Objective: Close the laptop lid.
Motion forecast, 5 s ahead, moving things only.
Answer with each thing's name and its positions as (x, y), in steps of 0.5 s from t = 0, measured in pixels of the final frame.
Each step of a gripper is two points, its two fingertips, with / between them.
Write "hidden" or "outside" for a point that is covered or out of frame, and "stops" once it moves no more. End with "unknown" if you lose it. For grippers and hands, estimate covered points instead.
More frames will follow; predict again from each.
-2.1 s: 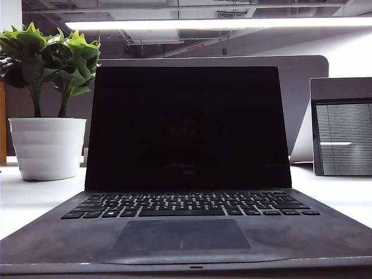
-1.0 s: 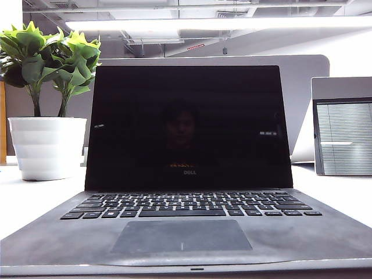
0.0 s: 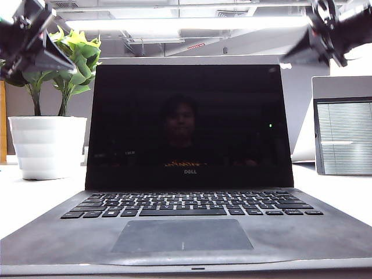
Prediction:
silver Dell laptop lid: (188, 128) (188, 127) (188, 126) (188, 124) (188, 119) (187, 114) (187, 110) (187, 123) (187, 164) (187, 206) (188, 217)
robot's left gripper: (72, 66)/(72, 66) (89, 82)/(89, 82) (103, 78)/(103, 78) (101, 74)/(101, 74) (101, 69)/(101, 69) (101, 70)/(101, 70) (94, 83)/(94, 83) (97, 110)/(97, 110) (83, 152)/(83, 152) (71, 185)/(71, 185) (107, 110)/(107, 110)
robot's right gripper: (277, 64)/(277, 64) (268, 83)/(268, 83) (263, 80)/(263, 80) (262, 77)/(262, 77) (260, 72)/(260, 72) (247, 80)/(247, 80) (250, 98)/(250, 98) (268, 124)/(268, 124) (285, 166)/(285, 166) (304, 203)/(304, 203) (265, 117)/(265, 117)

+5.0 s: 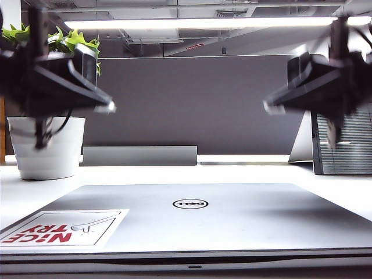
robot's left gripper: (110, 101)/(110, 101) outside outside outside outside outside outside outside outside outside outside
robot's right gripper: (262, 104)/(262, 104) outside outside stops

